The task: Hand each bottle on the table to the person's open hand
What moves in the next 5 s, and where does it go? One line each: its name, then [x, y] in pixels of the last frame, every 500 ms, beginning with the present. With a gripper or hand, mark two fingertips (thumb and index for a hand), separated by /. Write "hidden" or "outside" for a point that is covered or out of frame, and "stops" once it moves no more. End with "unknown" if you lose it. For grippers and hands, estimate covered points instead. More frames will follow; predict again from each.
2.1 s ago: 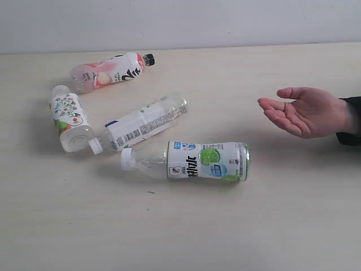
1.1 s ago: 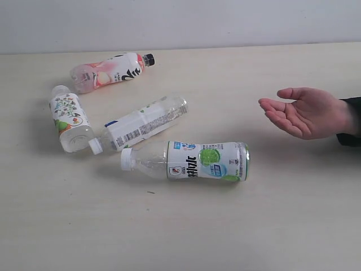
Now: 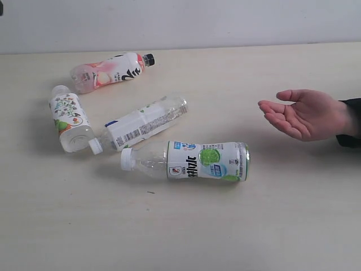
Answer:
clear bottle with fruit and flower label: [70, 119] [70, 119] [70, 119] [70, 119] [70, 119] [60, 115] [68, 99] [138, 90] [253, 88] [297, 99] [295, 108]
person's hand: [276, 95]/[258, 103] [276, 94]/[258, 102] [276, 95]/[258, 102] [276, 95]/[257, 103] [276, 95]/[257, 103] [275, 97]/[256, 104] [274, 97]/[256, 104] [274, 98]/[255, 106] [274, 101]/[255, 110] [278, 105]/[259, 116] [281, 108]/[261, 120]
robot's left gripper: outside [19, 75]/[68, 64] [23, 122]/[75, 111] [46, 129]/[92, 113] [47, 137]/[90, 124] [50, 129]/[82, 120] [43, 102]/[77, 94] [149, 91]/[187, 84] [285, 93]/[326, 72] [286, 114]/[319, 94] [289, 124]/[322, 105]

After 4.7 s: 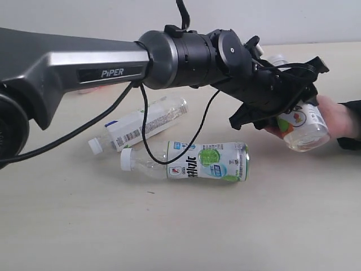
clear bottle with fruit and flower label: [295, 107] [295, 109] [296, 111] [298, 111] [302, 111] [327, 102] hidden hidden hidden hidden hidden
person's hand: [281, 107]/[261, 119] [281, 109]/[260, 121] [281, 110]/[259, 123] [281, 109]/[257, 123] [280, 103]/[262, 112] [293, 90]/[314, 92] outside outside outside [289, 81]/[268, 86] [282, 85]/[259, 92]
robot's left gripper: [287, 121]/[320, 102] [288, 124]/[321, 106] [288, 127]/[322, 110] [284, 128]/[327, 108] [286, 117]/[343, 91] [286, 73]/[357, 49] [292, 43]/[295, 43] [245, 22]/[245, 22] [124, 9]/[125, 9] [91, 12]/[91, 13] [87, 27]/[87, 27]

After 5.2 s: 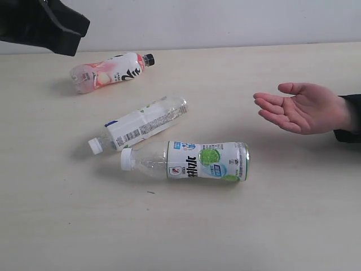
person's hand: [278, 88]/[254, 95] [276, 89]/[251, 98] [276, 89]/[250, 99] [276, 90]/[251, 100] [275, 90]/[252, 98] [275, 91]/[253, 99] [274, 92]/[252, 100] [274, 93]/[250, 101] stops
robot's left gripper: [87, 27]/[87, 27] [88, 27]/[88, 27] [88, 25]/[89, 26] [81, 20]/[81, 20] [95, 21]/[96, 21] [108, 28]/[109, 28] [92, 20]/[92, 20] [95, 35]/[107, 48] [90, 31]/[109, 57] [92, 54]/[106, 81] [94, 67]/[107, 93]

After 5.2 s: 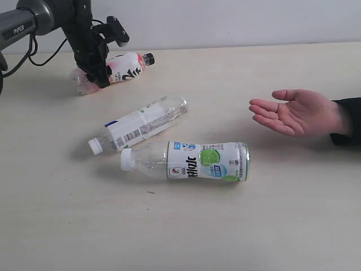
pink bottle with black cap: [111, 72] [146, 66] [180, 59] [223, 60] [302, 92] [298, 114] [304, 119] [311, 124] [311, 122] [311, 113] hidden
person's hand: [272, 94]/[249, 102] [273, 96]/[250, 104] [273, 97]/[251, 106] [275, 99]/[253, 109] [280, 103]/[258, 115] [288, 110]/[268, 128] [292, 113]/[271, 132] [296, 117]/[275, 137] [293, 114]/[271, 135] [293, 95]/[280, 114] [358, 73]/[360, 79]
robot's left gripper: [96, 71]/[105, 90] [88, 62]/[105, 74] [120, 72]/[141, 74] [230, 80]/[265, 66] [298, 116]/[333, 96] [295, 138]/[326, 120] [310, 146]/[341, 125] [310, 149]/[347, 124] [308, 154]/[358, 123] [294, 115]/[340, 77] [225, 54]/[248, 29]

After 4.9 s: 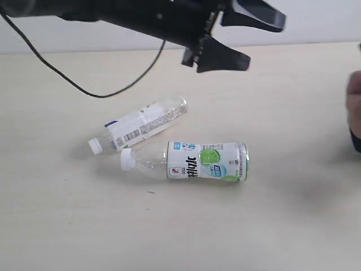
person's hand: [358, 73]/[360, 79] outside outside outside outside [278, 90]/[259, 91] [277, 91]/[257, 93] [276, 91]/[257, 94] [275, 92]/[256, 95] [276, 94]/[256, 96] [276, 97]/[256, 98]
robot's left gripper: [251, 69]/[283, 32] [137, 30]/[138, 29] [109, 65]/[109, 65] [93, 46]/[94, 46] [74, 27]/[74, 27] [114, 38]/[114, 38] [132, 91]/[141, 109] [137, 89]/[155, 122] [139, 102]/[155, 134] [140, 102]/[157, 134] [140, 111]/[155, 140]

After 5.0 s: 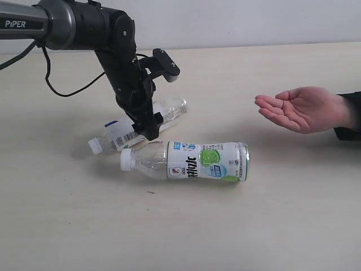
clear bottle with white and blue label: [141, 124] [155, 107] [183, 79] [216, 75] [254, 92] [292, 108] [312, 115] [316, 115] [324, 107] [342, 88] hidden
person's hand: [276, 97]/[256, 98] [276, 98]/[256, 99] [276, 98]/[256, 100] [278, 99]/[258, 103] [281, 102]/[261, 110] [284, 105]/[264, 116] [285, 106]/[264, 119] [285, 107]/[263, 118] [290, 98]/[266, 107] [305, 79]/[292, 83] outside
robot's left gripper: [140, 111]/[156, 141] [141, 114]/[154, 136] [153, 73]/[179, 85] [257, 67]/[299, 58] [302, 100]/[344, 79] [294, 120]/[331, 100] [291, 121]/[334, 100] [291, 124]/[338, 102] [291, 80]/[344, 68] [289, 65]/[289, 65] [227, 103]/[227, 104]

